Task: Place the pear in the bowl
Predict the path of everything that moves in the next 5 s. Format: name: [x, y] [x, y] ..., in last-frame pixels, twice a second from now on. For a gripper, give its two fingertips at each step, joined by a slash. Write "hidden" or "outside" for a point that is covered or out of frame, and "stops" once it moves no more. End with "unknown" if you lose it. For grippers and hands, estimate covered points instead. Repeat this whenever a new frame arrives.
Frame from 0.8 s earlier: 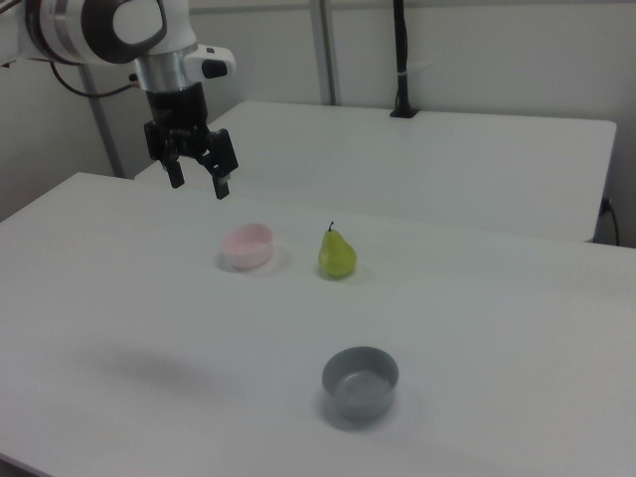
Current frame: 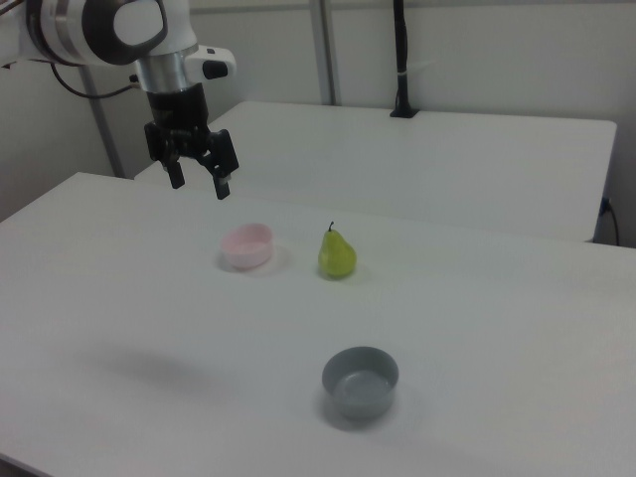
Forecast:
green pear: [337, 255] [337, 255] [337, 255] [337, 255] [337, 255] [337, 255] [337, 255] [338, 255] [338, 254] [336, 228] [334, 202]
gripper: [224, 197]/[183, 187] [232, 192]/[189, 184] [258, 191]/[215, 185] [301, 198]/[260, 193] [329, 214]/[290, 208] [345, 234]/[306, 228] [354, 246]/[317, 240] [357, 258]/[320, 252] [355, 258]/[323, 253] [357, 238]/[325, 234] [355, 206]/[322, 203]

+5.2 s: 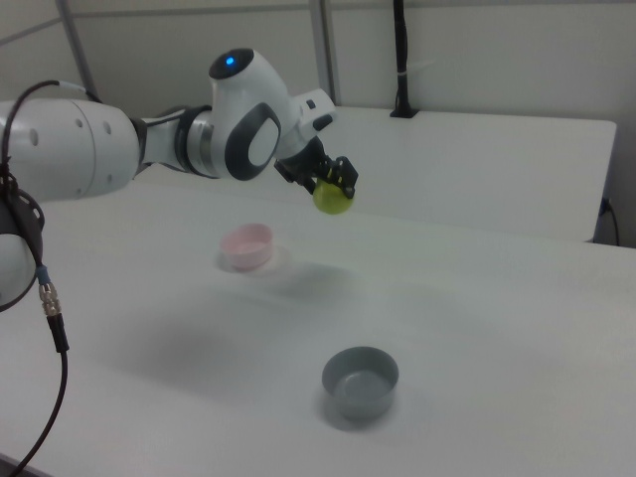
green pear: [333, 192] [290, 192] [256, 195] [249, 204] [242, 212] [240, 219] [242, 224] [246, 233] [248, 241] stops
gripper: [351, 195]/[317, 192] [316, 196]/[284, 193] [264, 201]/[233, 197] [247, 212]/[217, 209] [253, 218]/[223, 215] [255, 223]/[225, 221] [257, 226]/[227, 224] [259, 224]/[226, 222] [260, 220]/[225, 216] [250, 189]/[215, 186] [231, 194]/[192, 188]

